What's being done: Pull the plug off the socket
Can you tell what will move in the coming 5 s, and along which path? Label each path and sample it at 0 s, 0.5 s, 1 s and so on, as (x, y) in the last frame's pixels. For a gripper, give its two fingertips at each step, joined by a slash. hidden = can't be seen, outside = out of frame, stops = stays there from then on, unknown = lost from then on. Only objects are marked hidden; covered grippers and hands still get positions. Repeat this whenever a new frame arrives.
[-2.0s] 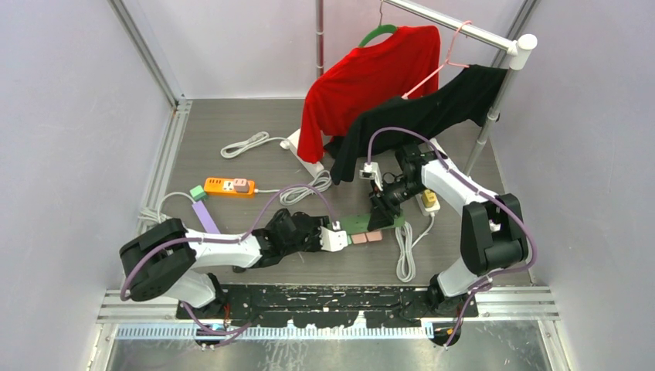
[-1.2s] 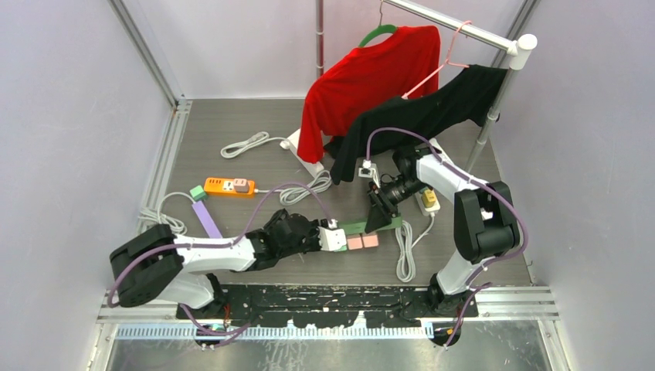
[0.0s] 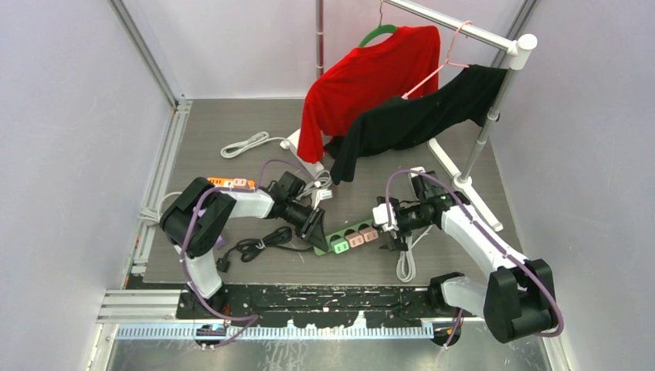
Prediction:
green plug: (340, 245) (339, 244) (333, 235) (332, 235) (334, 238) (333, 232) (333, 232) (333, 234) (335, 236) stops
robot's left gripper: (325, 248)/(328, 250) (324, 245)/(329, 248) (312, 228)/(320, 235) (307, 230)/(317, 238) (311, 224)/(321, 235) (306, 218)/(318, 247) (323, 220)/(332, 248) (334, 227)/(339, 248) (340, 234)/(341, 239) (337, 233)/(339, 240) (336, 237)/(338, 243)
robot's right gripper: (379, 247)/(372, 217) (371, 239)/(367, 224) (363, 229)/(361, 220) (364, 233)/(362, 224) (368, 237)/(366, 228) (366, 232)/(366, 224) (366, 232)/(365, 224) (368, 241)/(366, 228) (367, 241)/(365, 229) (367, 236)/(365, 227) (363, 240)/(361, 231)

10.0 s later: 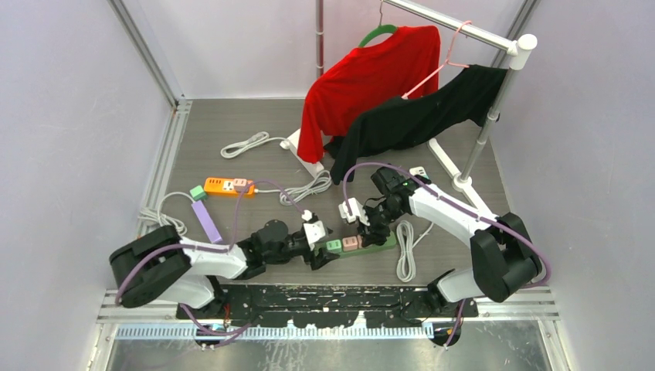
pink plug: (364, 241) (364, 241) (365, 241) (365, 241) (368, 239) (371, 233) (373, 224) (370, 219) (364, 207) (362, 204) hidden
robot's left gripper: (333, 232)/(340, 254) (348, 234)/(352, 248) (351, 241)/(353, 248) (351, 241)/(353, 248) (355, 238)/(357, 245) (356, 239)/(358, 246) (345, 233)/(353, 254) (330, 216)/(344, 243) (318, 202)/(340, 217) (340, 199)/(367, 216) (355, 202)/(365, 210)
robot's right gripper: (362, 246)/(359, 237) (362, 246)/(359, 237) (362, 245)/(359, 236) (363, 247)/(360, 238) (368, 243)/(365, 234) (367, 237)/(365, 228) (373, 229)/(372, 219) (367, 220)/(367, 213) (358, 201)/(360, 200) stops

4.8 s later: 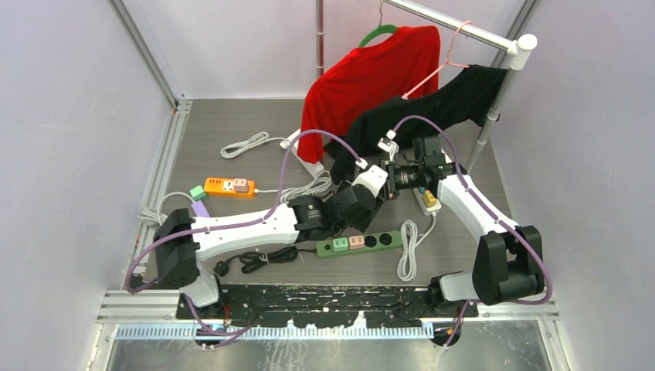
robot's left gripper: (353, 201)/(369, 212) (338, 206)/(349, 213) (251, 205)/(262, 202) (212, 181)/(220, 172) (203, 169)/(210, 161) (203, 170)/(210, 162) (201, 170)/(210, 161) (208, 168)/(220, 153) (241, 167)/(254, 158) (312, 220)/(322, 236) (322, 232)/(334, 258)
robot's right gripper: (357, 200)/(360, 200) (356, 202)/(363, 199) (359, 205)/(366, 198) (359, 206)/(367, 198) (359, 206)/(367, 198) (359, 206)/(367, 197) (360, 208)/(367, 199) (364, 214)/(370, 201) (371, 223)/(374, 203) (379, 235)/(379, 207) (383, 247)/(378, 218)

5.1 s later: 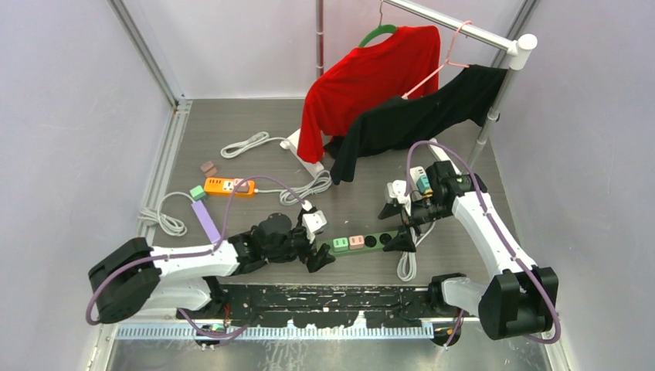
green plug: (341, 244) (342, 243) (343, 241) (347, 239) (346, 240) hidden (341, 241) (337, 242) (340, 237) (344, 232) (319, 217)
robot's left gripper: (323, 232)/(335, 258) (341, 235)/(347, 248) (345, 237)/(347, 243) (350, 233)/(352, 240) (349, 235)/(351, 241) (348, 239)/(350, 246) (345, 237)/(347, 244) (340, 239)/(342, 246) (342, 239)/(344, 246) (348, 230)/(350, 237) (337, 228)/(340, 236)
robot's right gripper: (383, 248)/(378, 218) (384, 253)/(379, 224) (371, 253)/(367, 225) (362, 249)/(359, 223) (361, 242)/(359, 233) (359, 244)/(357, 235) (357, 243)/(355, 234) (353, 242)/(351, 233) (354, 242)/(351, 233) (356, 241)/(354, 232) (358, 239)/(356, 230)

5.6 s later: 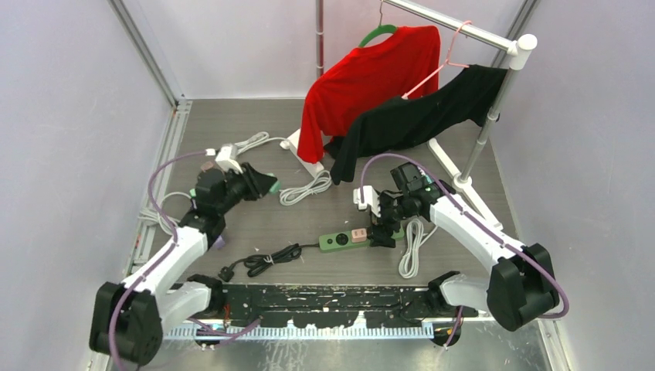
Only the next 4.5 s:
green plug: (272, 185) (236, 156) (224, 166) stops
robot's left gripper: (269, 179)/(274, 178) (231, 152)/(234, 147) (220, 170)/(222, 164) (215, 174)/(224, 155) (231, 162)/(239, 146) (313, 195)/(321, 203) (329, 208)/(336, 213) (347, 223)/(361, 249) (345, 223)/(355, 250) (330, 225)/(338, 255)

